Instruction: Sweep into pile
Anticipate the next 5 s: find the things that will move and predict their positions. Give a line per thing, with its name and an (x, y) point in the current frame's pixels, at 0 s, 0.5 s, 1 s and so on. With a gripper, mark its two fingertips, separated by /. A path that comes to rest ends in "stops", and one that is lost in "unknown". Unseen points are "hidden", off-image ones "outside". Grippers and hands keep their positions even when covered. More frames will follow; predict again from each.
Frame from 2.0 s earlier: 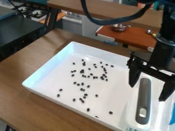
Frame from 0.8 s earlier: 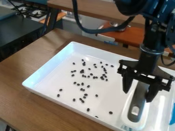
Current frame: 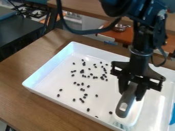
white scrub brush with grey handle: (130, 102) (113, 97) (98, 95) (83, 89) (65, 82) (57, 86) (89, 78) (125, 83) (134, 86) (131, 82) (119, 79)
white plastic tray: (111, 87) (111, 87) (110, 88) (110, 88) (110, 88) (105, 93) stops
black beans: (88, 81) (88, 81) (87, 81) (83, 80) (77, 77) (73, 82) (71, 83) stops
black robot gripper: (122, 94)/(138, 101) (106, 89)/(120, 95) (90, 87)/(103, 93) (74, 79)/(85, 85) (54, 72)/(65, 78) (48, 74)/(59, 80) (78, 66)/(91, 71) (115, 71)/(130, 77) (128, 75)/(142, 80) (125, 72)/(139, 76) (112, 69)/(125, 73)

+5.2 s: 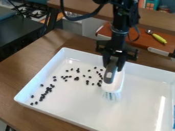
white scrub brush with grey handle: (113, 77) (99, 75) (89, 72) (75, 74) (72, 75) (76, 72) (79, 68) (93, 71) (97, 73) (91, 70) (86, 69)
black beans: (71, 83) (68, 82) (65, 82) (61, 82) (61, 83) stops
black robot gripper: (106, 68)/(119, 72) (91, 65)/(104, 69) (81, 62)/(94, 65) (53, 73)/(66, 75) (51, 72)/(64, 75) (55, 64)/(70, 69) (59, 57)/(75, 63) (77, 59)/(92, 65) (82, 62)/(98, 68) (77, 60)/(92, 66) (69, 59)/(85, 65)

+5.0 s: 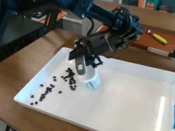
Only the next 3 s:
white scrub brush with grey handle: (86, 69) (79, 72) (69, 76) (57, 81) (77, 82) (104, 84) (126, 91)
black beans: (60, 83) (59, 84) (55, 85) (49, 87) (47, 88) stops
black robot gripper: (69, 59)/(85, 65) (61, 61)/(77, 67) (50, 64)/(66, 71) (38, 68)/(55, 75) (57, 69)/(74, 77) (83, 69)/(101, 78) (106, 76)/(124, 86)

